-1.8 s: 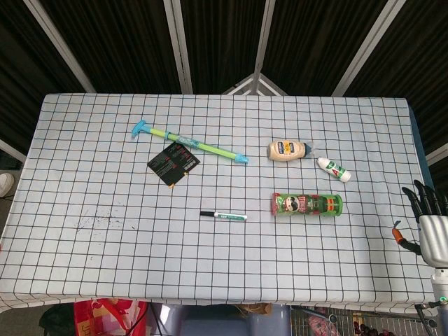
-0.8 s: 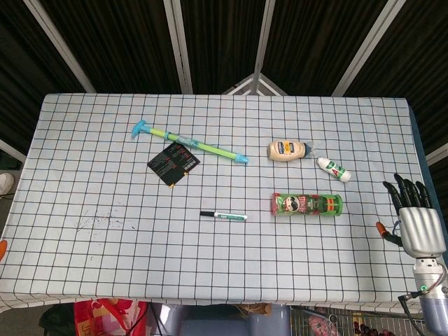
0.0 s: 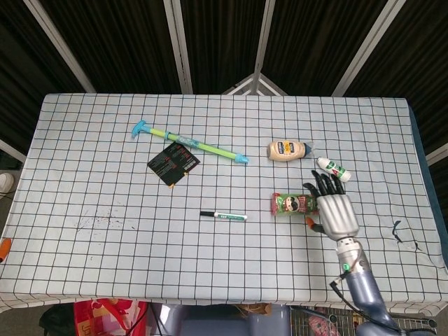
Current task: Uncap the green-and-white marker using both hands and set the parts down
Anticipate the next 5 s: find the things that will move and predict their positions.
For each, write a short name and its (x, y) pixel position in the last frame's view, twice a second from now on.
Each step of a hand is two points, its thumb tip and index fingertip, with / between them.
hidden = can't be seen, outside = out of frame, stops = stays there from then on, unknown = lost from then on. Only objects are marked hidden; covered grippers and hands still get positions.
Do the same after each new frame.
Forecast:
green-and-white marker: (228, 216) (228, 216) (228, 216) (228, 216) (230, 215) (231, 216) (231, 210) (232, 190) (216, 178) (190, 183) (178, 190)
black marker cap: (207, 213) (207, 213) (207, 213) (207, 213) (208, 214) (210, 215) (208, 209) (209, 189) (191, 178) (163, 185) (150, 192)
left robot hand: (8, 239)/(0, 204) (2, 233)/(0, 199) (4, 231)/(0, 197) (6, 230)/(0, 196) (10, 230)/(1, 193) (14, 229)/(5, 189) (15, 228)/(6, 188) (21, 226)/(13, 185) (37, 219)/(32, 181) (62, 210)/(60, 177) (93, 204)/(95, 180)
right robot hand: (307, 218)/(303, 185) (238, 221)/(232, 192) (234, 222)/(231, 203) (232, 221)/(232, 209) (235, 219)/(235, 211) (237, 219)/(237, 212) (236, 214)/(236, 207) (238, 193)/(238, 186) (222, 181)/(223, 174) (197, 187)/(197, 180) (184, 193)/(184, 186)

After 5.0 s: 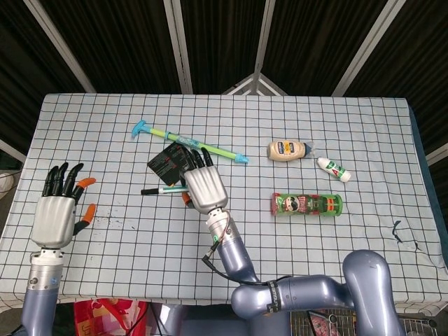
left robot hand: (93, 204)/(95, 180) (116, 203)/(119, 182) (133, 201)/(137, 186) (144, 200)/(147, 187) (148, 199)/(151, 189) (149, 198)/(151, 188) (148, 196)/(150, 187) (148, 195)/(150, 187) (147, 195)/(149, 186) (148, 195)/(150, 188) (150, 195)/(153, 183)

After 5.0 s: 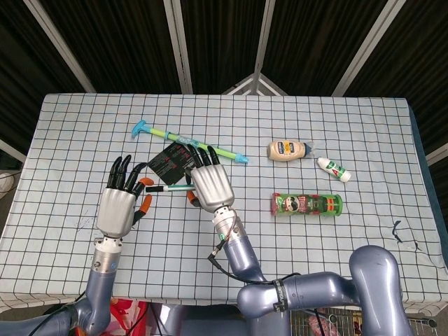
green-and-white marker: (182, 188) (184, 187) (184, 187) (184, 188) (185, 189) (185, 189) (186, 188) (195, 189) (212, 202) (211, 210) (206, 207)
black marker cap: (154, 189) (156, 189) (157, 189) (156, 189) (157, 190) (156, 190) (154, 191) (145, 194) (126, 198) (121, 185) (121, 185)
left robot hand: (150, 195)/(153, 183) (150, 194)/(153, 185) (151, 193)/(153, 186) (151, 193)/(153, 187) (152, 194)/(153, 187) (151, 194)/(153, 188) (149, 193)/(151, 188) (140, 196)/(142, 191) (123, 205)/(123, 194) (116, 207)/(111, 175) (79, 200)/(73, 169)
right robot hand: (189, 191)/(189, 184) (190, 191)/(190, 184) (190, 191)/(190, 184) (190, 192)/(190, 185) (190, 193)/(190, 186) (191, 193)/(191, 186) (194, 193)/(194, 186) (204, 192)/(205, 185) (220, 206)/(220, 193) (229, 211)/(225, 172) (258, 189)/(257, 154)

